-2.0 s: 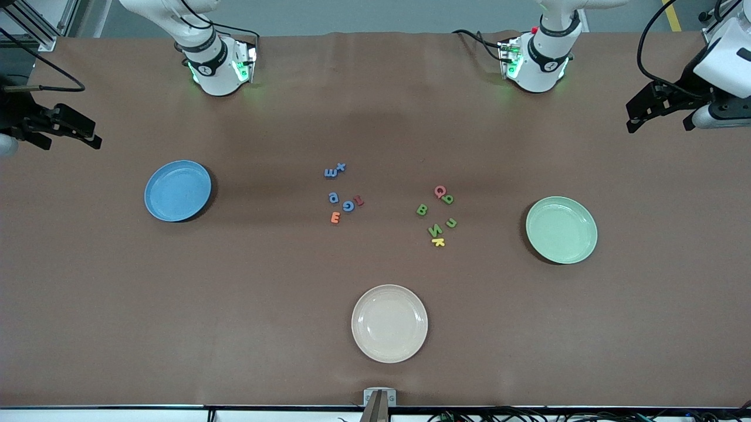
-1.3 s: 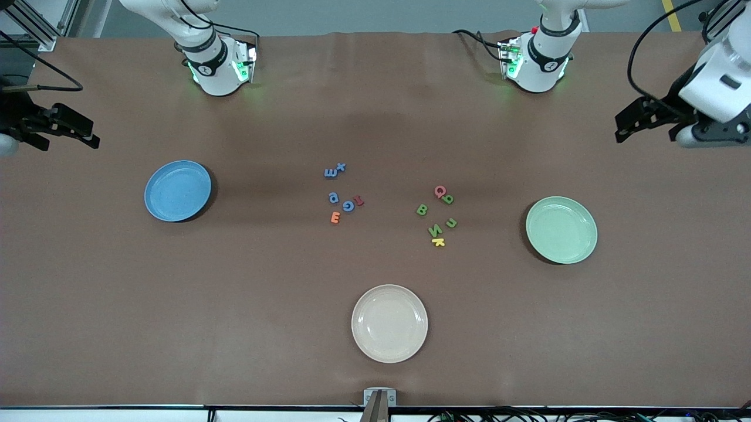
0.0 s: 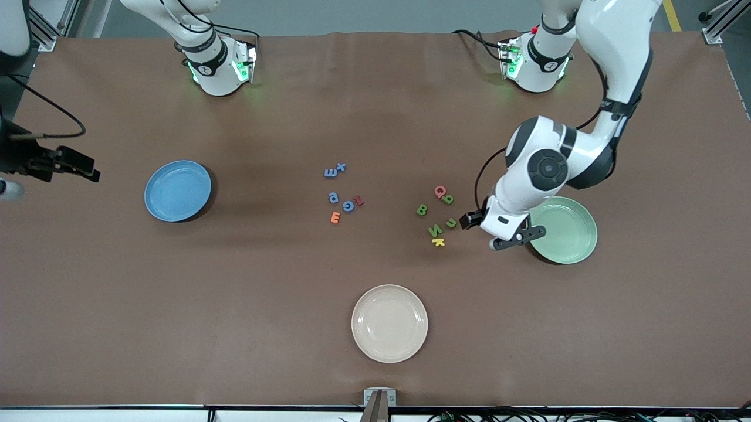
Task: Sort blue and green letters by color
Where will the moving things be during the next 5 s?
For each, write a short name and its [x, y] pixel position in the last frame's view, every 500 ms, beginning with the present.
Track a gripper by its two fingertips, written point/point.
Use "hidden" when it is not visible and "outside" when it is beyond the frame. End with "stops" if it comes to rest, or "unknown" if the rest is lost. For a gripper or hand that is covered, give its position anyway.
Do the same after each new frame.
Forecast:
green letter u: [452, 223] hidden hidden hidden hidden hidden hidden hidden [559, 226] hidden hidden
robot's left gripper: [467, 226]/[495, 218] [450, 230]/[467, 216] [446, 229]/[459, 216] [447, 227]/[453, 221] [466, 231]/[472, 226] [533, 234]/[540, 230] [566, 228]/[573, 226] [560, 229]/[579, 222] [554, 235]/[584, 224] [497, 232]/[525, 217] [443, 233]/[466, 217]
robot's right gripper: [54, 178]/[98, 178] [94, 190]/[137, 191] [134, 193]/[174, 194] [230, 192]/[266, 192] [291, 183]/[324, 179] [308, 188]/[339, 184] [317, 198]/[346, 193] [317, 200]/[341, 196] [320, 202]/[341, 199] [327, 203]/[338, 201] [303, 211]/[311, 209]

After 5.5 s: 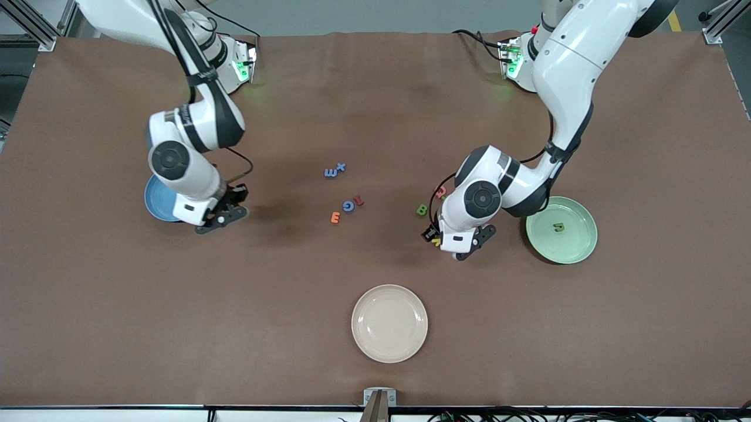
robot's left gripper: [429, 233]/[445, 219] [426, 236]/[442, 222] [428, 237]/[444, 224] [430, 235]/[438, 229] [447, 240]/[455, 233] [505, 239]/[514, 232] [557, 225]/[568, 220] [552, 220]/[562, 216] [545, 219]/[565, 212] [526, 231]/[554, 220] [483, 214]/[509, 199]
robot's right gripper: [229, 210]/[238, 206] [178, 196]/[186, 192] [162, 194]/[175, 187] [154, 193]/[183, 181] [211, 190]/[242, 184] [261, 174]/[293, 182] [265, 176]/[293, 191] [310, 185]/[331, 207] [331, 194]/[347, 216] [337, 194]/[352, 215] [341, 196]/[353, 214]

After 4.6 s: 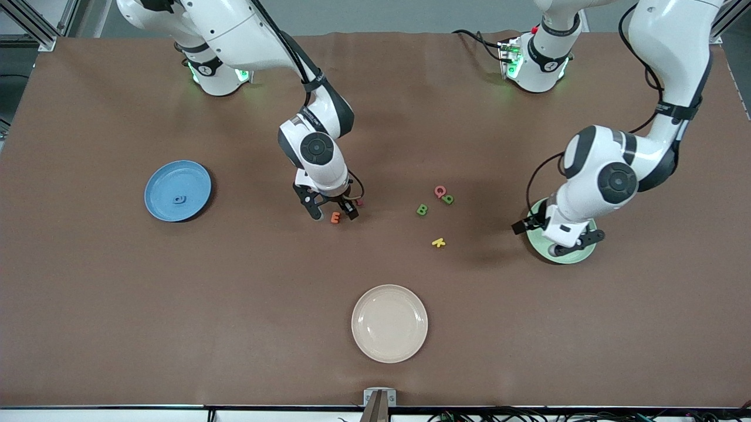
blue capital letter G: hidden hidden [349, 206] [349, 206] hidden hidden hidden hidden hidden [164, 184] [164, 184]
robot's left gripper: [518, 230]/[546, 218] [479, 210]/[505, 195] [461, 205]/[482, 187] [451, 201]/[468, 183] [446, 202]/[461, 186] [442, 200]/[455, 188] [443, 205]/[455, 194] [443, 205]/[454, 195] [444, 205]/[449, 199] [481, 223]/[487, 217] [529, 230]/[537, 225]
robot's right gripper: [337, 194]/[352, 214] [342, 196]/[354, 213] [345, 198]/[355, 212] [346, 201]/[353, 211] [344, 204]/[350, 212] [280, 202]/[290, 209] [211, 191]/[222, 195] [168, 191]/[179, 192] [152, 185]/[180, 188] [194, 178]/[225, 180] [248, 166]/[277, 175]

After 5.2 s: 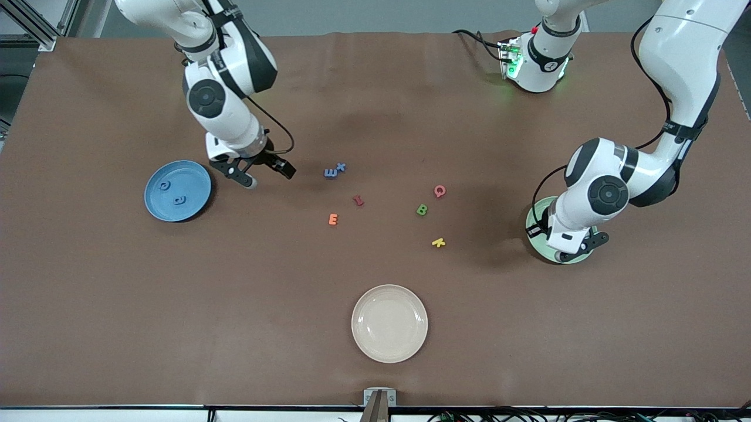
blue letter E: [331, 172] [331, 172] [331, 172] [331, 172] [331, 172] [331, 172] hidden hidden hidden hidden [175, 190]
robot's left gripper: [535, 231]/[543, 226] [536, 234]/[550, 228] [507, 242]/[535, 227] [457, 235]/[481, 215] [425, 228]/[445, 207] [413, 225]/[430, 204] [413, 222]/[427, 203] [414, 221]/[426, 205] [417, 219]/[424, 210] [428, 232]/[435, 223] [469, 247]/[477, 238]
robot's right gripper: [263, 161]/[289, 176] [293, 157]/[314, 177] [314, 162]/[328, 184] [323, 167]/[333, 188] [325, 171]/[333, 187] [330, 175]/[333, 182] [330, 173]/[334, 179] [277, 174]/[284, 180] [193, 177]/[202, 180] [159, 188]/[167, 189] [156, 191]/[170, 193]

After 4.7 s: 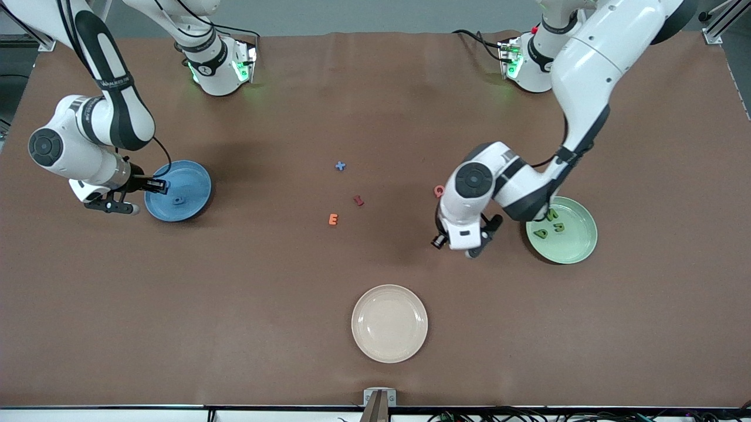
robot's left gripper: [441, 240]/[448, 231] [482, 246]/[490, 237] [520, 243]/[529, 235] [538, 240]/[548, 233] [549, 237]/[559, 231] [554, 237]/[564, 232] stops
robot's right gripper: [157, 190]/[165, 191] [154, 191]/[174, 193] [184, 182]/[212, 191] [242, 169]/[270, 180] [300, 158]/[328, 168] [318, 156]/[344, 166] [326, 160]/[348, 169] [331, 162]/[348, 170] [338, 165]/[346, 168] [338, 166]/[345, 169] [294, 179]/[303, 182]

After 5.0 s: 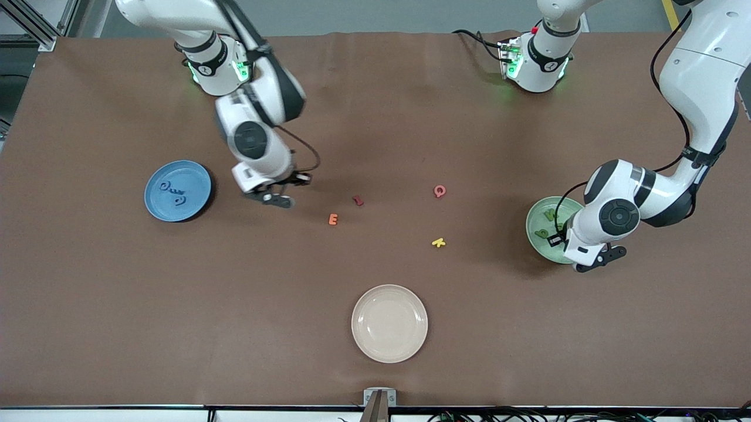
robot's left gripper: [558, 238]/[569, 234] [556, 239]/[571, 232] [558, 249]/[589, 239] [571, 257]/[608, 247] [601, 236]/[647, 225] [610, 216]/[663, 214] [632, 172]/[684, 170] [641, 150]/[689, 147] [634, 141]/[683, 139] stops
robot's right gripper: [288, 180]/[297, 182] [203, 182]/[213, 182] [162, 188]/[171, 187] [152, 188]/[176, 184] [148, 189]/[178, 184] [150, 187]/[180, 182] [144, 189]/[175, 185] [100, 179]/[140, 178] [63, 182]/[107, 182] [52, 186]/[97, 186] [47, 180]/[92, 181]

